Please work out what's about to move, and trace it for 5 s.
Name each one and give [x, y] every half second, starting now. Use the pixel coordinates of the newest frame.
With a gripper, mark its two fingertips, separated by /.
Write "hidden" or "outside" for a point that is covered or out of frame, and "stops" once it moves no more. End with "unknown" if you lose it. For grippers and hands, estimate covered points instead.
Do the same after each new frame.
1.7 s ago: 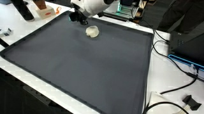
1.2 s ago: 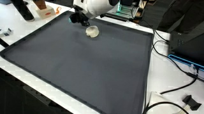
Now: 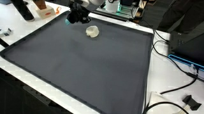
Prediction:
teal measuring scoop: [68, 22] [66, 20] [68, 18] [71, 15] [74, 13] [79, 12] [84, 12] [87, 14] [89, 14] [91, 17] [92, 20]
gripper: [71, 15]/[76, 21] [68, 12]/[75, 18] [67, 8]/[75, 14] [68, 3]/[76, 8] outside/[80, 3] outside/[84, 1] [78, 1]/outside [80, 4]/[88, 1] [82, 6]/[89, 2] [84, 10]/[90, 5] [86, 15]/[90, 10]

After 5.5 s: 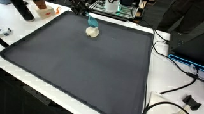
teal measuring scoop: [92, 21] [92, 19] [91, 16] [89, 10] [88, 4] [87, 1] [86, 0] [86, 0] hidden [84, 0] [85, 3]
gripper: [86, 17]/[90, 11] [86, 16]/[89, 9] [85, 13]/[87, 6] [83, 6]/outside outside outside outside outside outside outside outside

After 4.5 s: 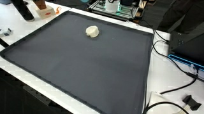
teal measuring scoop: [84, 0] [85, 3] [92, 4] [93, 8] [91, 14] [90, 19] [91, 23] [92, 25] stops
gripper: outside outside outside [85, 5]/outside [83, 12]/[85, 6] [82, 17]/[84, 12] [84, 20]/[85, 15] [85, 23]/[86, 19] stops

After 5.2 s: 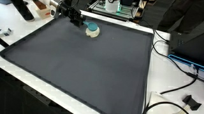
teal measuring scoop: [91, 26] [91, 26] [92, 23] [93, 19] [92, 15] [90, 10] [87, 5] [85, 5] [83, 4] [77, 6] [70, 8]
gripper: [84, 25]/[86, 20] [84, 24]/[86, 20] [84, 23]/[86, 19] [85, 18]/[87, 13] [85, 10]/[87, 4] [82, 2]/outside outside outside outside outside outside

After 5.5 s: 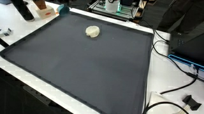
teal measuring scoop: [63, 9] [65, 14] [69, 18] [72, 21] [73, 23] [74, 25] [75, 26] [75, 26] [76, 27] [79, 25] [82, 23]
gripper: outside/[68, 5] [65, 5]/[67, 12] [72, 13]/[73, 20] [74, 17]/[76, 23] [76, 19]/[79, 25] [78, 20]/[81, 26] [79, 21]/[83, 27] [79, 23]/[84, 28] [78, 21]/[83, 25] [79, 16]/[86, 20] [82, 12]/[90, 15]

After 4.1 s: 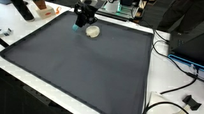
teal measuring scoop: [76, 27] [79, 25] [82, 22] [89, 22] [95, 21] [97, 21] [98, 23] [98, 25] stops
gripper: [77, 20]/[84, 25] [79, 15]/[86, 19] [82, 12]/[90, 14] [85, 11]/[94, 12] [91, 11]/[100, 9] [91, 13]/[98, 10] [91, 17]/[97, 12] [91, 20]/[96, 15] [90, 22]/[94, 17] [90, 23]/[94, 19] [91, 24]/[94, 18]

